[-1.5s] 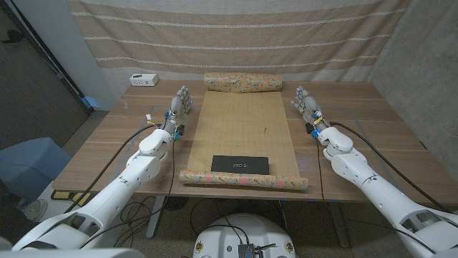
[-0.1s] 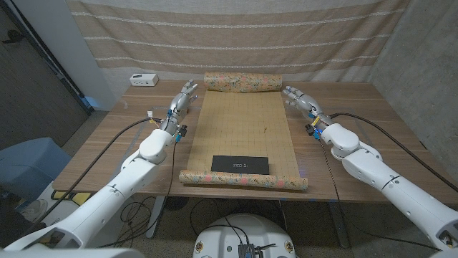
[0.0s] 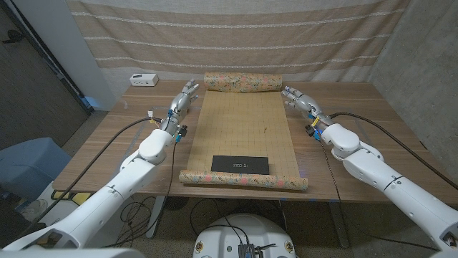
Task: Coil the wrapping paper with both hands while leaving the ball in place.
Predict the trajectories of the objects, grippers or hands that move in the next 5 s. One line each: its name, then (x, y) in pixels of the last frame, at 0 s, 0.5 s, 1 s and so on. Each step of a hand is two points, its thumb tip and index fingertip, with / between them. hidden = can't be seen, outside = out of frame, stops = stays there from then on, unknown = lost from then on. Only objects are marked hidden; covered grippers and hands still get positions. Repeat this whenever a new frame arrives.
left robot hand: (198, 96)/(193, 80) (205, 97)/(200, 80) (212, 99)/(207, 81) (220, 100)/(214, 82) (226, 107)/(220, 90) (232, 116)/(226, 97) (234, 125)/(228, 105) (236, 135)/(231, 113) (235, 145)/(231, 123) (233, 154)/(230, 129) (231, 164)/(230, 134)
right robot hand: (284, 102)/(282, 91) (279, 106)/(278, 94) (274, 110)/(275, 97) (268, 113)/(271, 100) (268, 121)/(271, 107) (268, 130)/(271, 115) (268, 140)/(271, 122) (268, 150)/(269, 131) (264, 161)/(266, 139) (261, 169)/(263, 145) (262, 178)/(260, 149)

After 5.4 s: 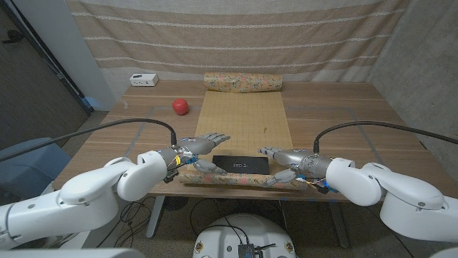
left robot hand: (227, 173)/(230, 137) (224, 180)/(230, 141) (220, 176)/(226, 140) (219, 171)/(227, 138) (223, 168)/(228, 139) (238, 166)/(237, 133) (239, 173)/(241, 135) (233, 182)/(238, 144) (228, 185)/(235, 149) (225, 180)/(233, 149) (223, 175)/(232, 150)
right robot hand: (263, 184)/(258, 150) (259, 189)/(253, 153) (256, 187)/(249, 150) (257, 186)/(247, 152) (259, 182)/(247, 153) (258, 178)/(245, 155) stops

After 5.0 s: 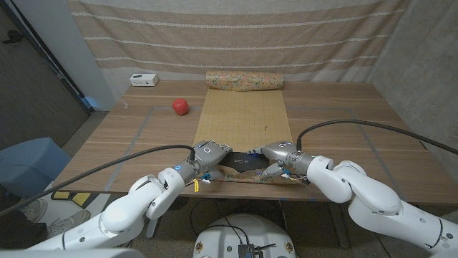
left robot hand: (223, 175)/(232, 150) (224, 172)/(230, 148) (222, 170)/(227, 147) (221, 167)/(226, 147) (222, 163)/(227, 146) (223, 158)/(225, 141) (219, 145)/(222, 137) (220, 134)/(225, 118) (228, 131)/(235, 108) (237, 134)/(243, 113) (230, 144)/(237, 128)
right robot hand: (256, 177)/(248, 153) (254, 176)/(248, 152) (253, 173)/(248, 153) (254, 167)/(249, 154) (255, 160)/(256, 148) (255, 152)/(263, 141) (257, 146)/(260, 136) (257, 144)/(256, 129) (255, 142)/(254, 123) (253, 137)/(252, 120) (254, 135)/(252, 122)

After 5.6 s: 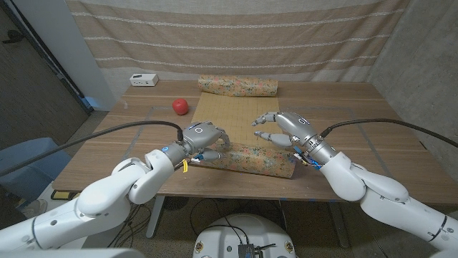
floral wrapping paper: (236, 128) (236, 128) (236, 128) (235, 126) (231, 124) (225, 123) (223, 121) (223, 120) (223, 122) (222, 126) (222, 126)
left robot hand: (223, 156)/(229, 146) (217, 162)/(225, 145) (214, 166)/(223, 148) (213, 165)/(222, 147) (213, 164)/(222, 146) (212, 162)/(218, 146) (204, 153)/(211, 142) (199, 144)/(206, 135) (199, 137)/(205, 131) (203, 129)/(208, 125) (209, 125)/(212, 117)
right robot hand: (254, 133)/(253, 125) (252, 156)/(244, 140) (251, 166)/(240, 150) (249, 167)/(237, 152) (249, 161)/(236, 150) (247, 157)/(234, 147) (243, 155)/(230, 143) (239, 148)/(230, 137) (235, 146)/(230, 137) (234, 146)/(231, 134) (238, 146)/(232, 123)

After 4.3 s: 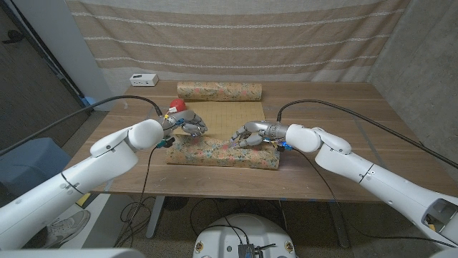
floral wrapping paper: (222, 126) (222, 126) (222, 126) (222, 126) (223, 125) (223, 125) (223, 125) (222, 125) (219, 123) (216, 120) (214, 118)
left robot hand: (201, 134)/(208, 130) (207, 123)/(210, 118) (212, 128)/(215, 117) (218, 133)/(220, 116) (223, 138)/(225, 115) (219, 148)/(222, 128) (216, 156)/(218, 139) (212, 157)/(212, 142) (206, 156)/(209, 141) (201, 154)/(205, 139) (196, 151)/(203, 137)
right robot hand: (232, 146)/(230, 140) (238, 146)/(232, 123) (239, 146)/(233, 124) (240, 145)/(234, 124) (242, 145)/(235, 124) (244, 157)/(235, 135) (246, 167)/(234, 144) (247, 168)/(233, 147) (245, 163)/(231, 146) (243, 158)/(230, 144) (241, 152)/(229, 142)

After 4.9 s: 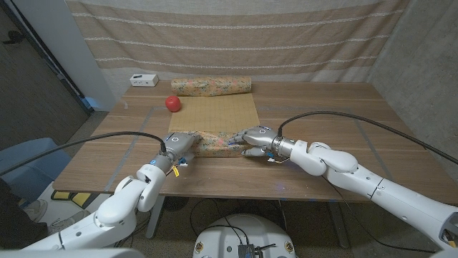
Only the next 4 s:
floral wrapping paper: (213, 118) (215, 116) (217, 116) (221, 120) (224, 123) stops
left robot hand: (196, 153)/(203, 138) (197, 145)/(203, 134) (197, 136)/(202, 131) (198, 128)/(202, 128) (202, 125)/(205, 122) (205, 126)/(208, 109) (207, 123)/(208, 104) (211, 111)/(208, 94) (211, 101)/(208, 85)
right robot hand: (241, 153)/(228, 143) (241, 148)/(230, 139) (241, 145)/(233, 134) (241, 146)/(237, 133) (242, 145)/(238, 130) (243, 141)/(237, 120) (243, 138)/(238, 117) (243, 125)/(240, 109) (245, 113)/(243, 101)

